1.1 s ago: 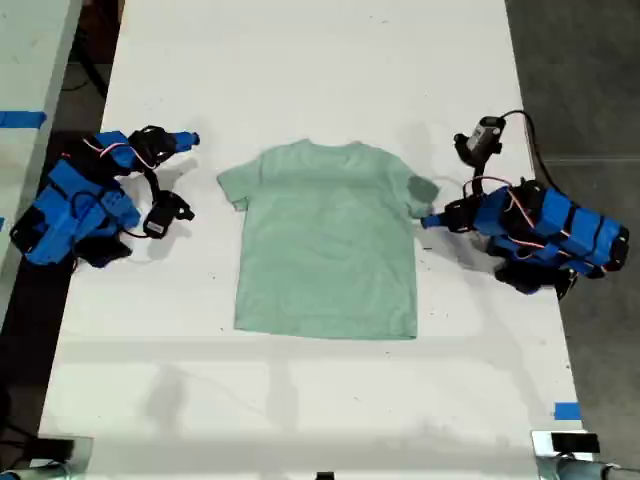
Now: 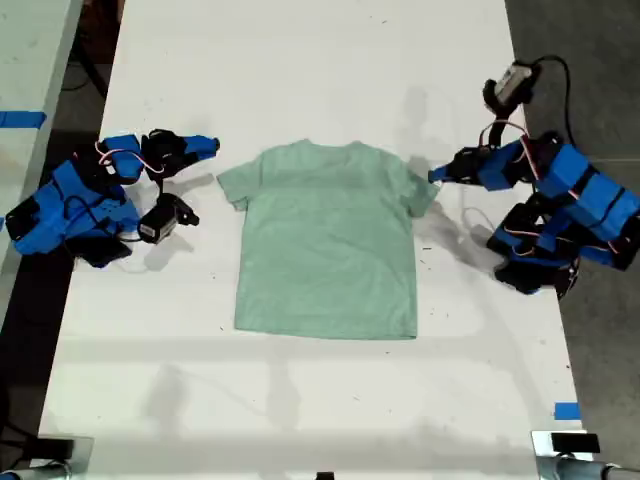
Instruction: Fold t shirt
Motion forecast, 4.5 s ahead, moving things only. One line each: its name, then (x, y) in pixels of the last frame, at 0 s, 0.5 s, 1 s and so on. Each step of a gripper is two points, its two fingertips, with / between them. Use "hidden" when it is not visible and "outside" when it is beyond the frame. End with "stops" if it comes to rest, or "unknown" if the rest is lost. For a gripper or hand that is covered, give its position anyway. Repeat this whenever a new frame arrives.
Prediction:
robot's left gripper: (218, 151)/(219, 149) (212, 135)/(213, 134) (212, 135)/(213, 134) (212, 135)/(213, 134) (212, 135)/(213, 134) (212, 135)/(213, 134) (208, 128)/(208, 128) (202, 124)/(202, 124) stops
robot's right gripper: (443, 174)/(435, 172) (450, 178)/(426, 172) (437, 187)/(435, 187) (404, 160)/(403, 159) (339, 213)/(338, 213) (369, 185)/(350, 188) (433, 213)/(432, 213) (437, 216)/(436, 215) stops

